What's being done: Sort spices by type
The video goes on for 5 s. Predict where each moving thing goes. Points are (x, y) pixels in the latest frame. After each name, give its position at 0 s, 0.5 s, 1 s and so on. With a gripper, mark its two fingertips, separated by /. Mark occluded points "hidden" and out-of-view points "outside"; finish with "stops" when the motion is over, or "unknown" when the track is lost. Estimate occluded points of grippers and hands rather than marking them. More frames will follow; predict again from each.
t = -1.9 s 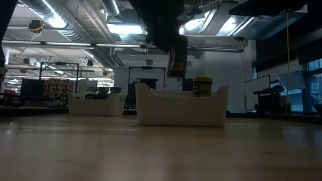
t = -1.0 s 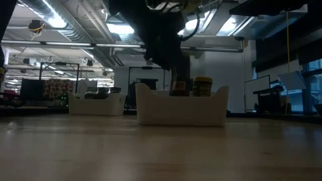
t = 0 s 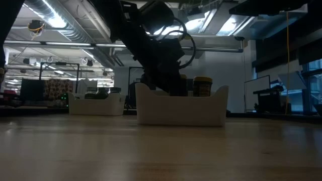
robot's left gripper: (177, 94)/(185, 93) (176, 94)/(185, 93) (174, 88)/(186, 85) (168, 58)/(177, 51) (168, 57)/(176, 50) (170, 54)/(178, 47) (161, 40)/(165, 31) (115, 55)/(118, 47) (59, 58)/(57, 57) (37, 55)/(29, 55) (15, 56)/(4, 55)

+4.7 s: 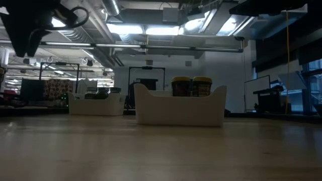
robot's left gripper: (30, 57)/(21, 58) (7, 58)/outside (1, 61)/outside (2, 61)/outside outside outside (2, 79)/outside (5, 82)/outside outside outside (38, 58)/(32, 57)

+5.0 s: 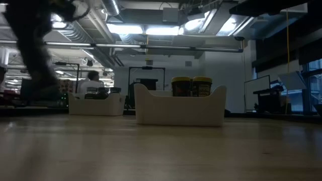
dark spice jar with yellow lid: (39, 70) (87, 51) (134, 31) (161, 26) (167, 21) (168, 22) (165, 27) (161, 35) (153, 48) (154, 56) (155, 80)
robot's left gripper: (38, 58)/(32, 57) (95, 44)/(97, 35) (127, 31)/(130, 20) (152, 28)/(155, 16) (155, 28)/(160, 17) (159, 24)/(163, 13) (159, 24)/(164, 14) (152, 34)/(157, 26) (149, 40)/(153, 34) (151, 53)/(155, 50) (153, 77)/(157, 77)
robot's right gripper: (238, 9)/(231, 12) (226, 16)/(221, 19) outside/(206, 4) (199, 3)/(199, 3) (193, 7)/(192, 7) (191, 20)/(191, 20) (187, 32)/(187, 32) (190, 29)/(190, 29) (199, 33)/(199, 33) (201, 37)/(201, 37) (202, 39)/(202, 39)

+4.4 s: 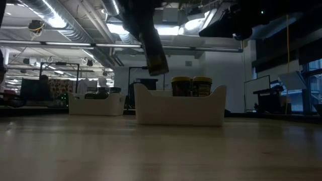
dark spice jar with yellow lid: (153, 52) (155, 75) (156, 99) stops
robot's left gripper: (150, 47)/(154, 44) (153, 72)/(156, 71) (155, 89)/(159, 91) (156, 90)/(160, 92) (159, 74)/(164, 75) (131, 63)/(134, 63) (103, 38)/(108, 38) (63, 44)/(71, 44) (37, 62)/(40, 67) (14, 73)/(10, 80) (7, 77)/outside

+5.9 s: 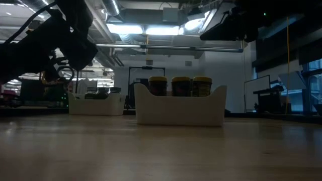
robot's left gripper: outside (6, 81)/outside outside outside outside outside outside outside outside outside outside

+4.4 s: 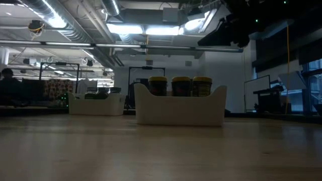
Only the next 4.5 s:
robot's left gripper: outside outside outside outside outside outside (48, 30)/(43, 24) (109, 14)/(103, 4) (156, 34)/(157, 32) (169, 32)/(171, 30)
robot's right gripper: (200, 45)/(200, 45) (199, 44)/(199, 44) (199, 44)/(199, 44) (199, 44)/(199, 44) (199, 44)/(199, 44) (199, 44)/(199, 44) (199, 44)/(199, 44) (200, 44)/(200, 44) (202, 46)/(202, 46) (217, 33)/(217, 33)

